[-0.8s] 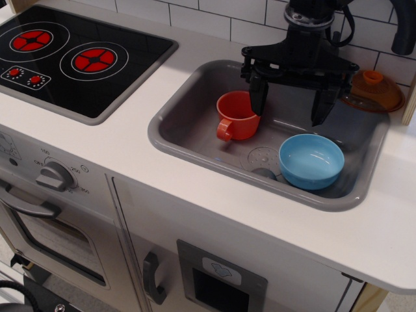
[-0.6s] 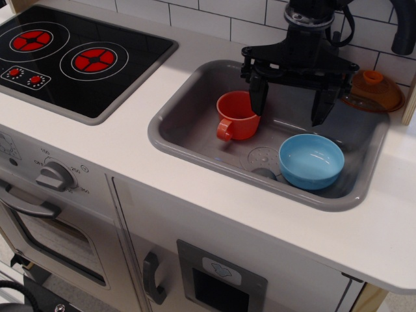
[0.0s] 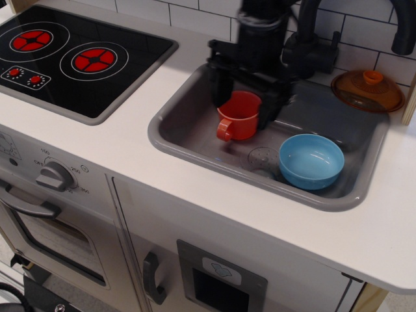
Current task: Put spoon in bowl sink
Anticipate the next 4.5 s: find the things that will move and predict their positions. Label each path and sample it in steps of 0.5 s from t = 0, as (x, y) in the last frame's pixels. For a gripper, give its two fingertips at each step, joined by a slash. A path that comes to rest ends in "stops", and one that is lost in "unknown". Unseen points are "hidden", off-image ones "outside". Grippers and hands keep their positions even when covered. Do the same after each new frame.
blue-handled gray spoon: (246, 170) (246, 170) (246, 170) (246, 170) (246, 171) (248, 173) (249, 168) (253, 155) (257, 142) (281, 141)
black robot gripper: (218, 106)/(262, 129) (244, 118)/(257, 149) (257, 132)/(251, 167) (260, 143)/(254, 178) (266, 151)/(261, 184) (266, 160)/(262, 185) (264, 163)/(265, 179) (268, 151)/(275, 169) (272, 139)/(284, 159) (294, 137)/(311, 159)

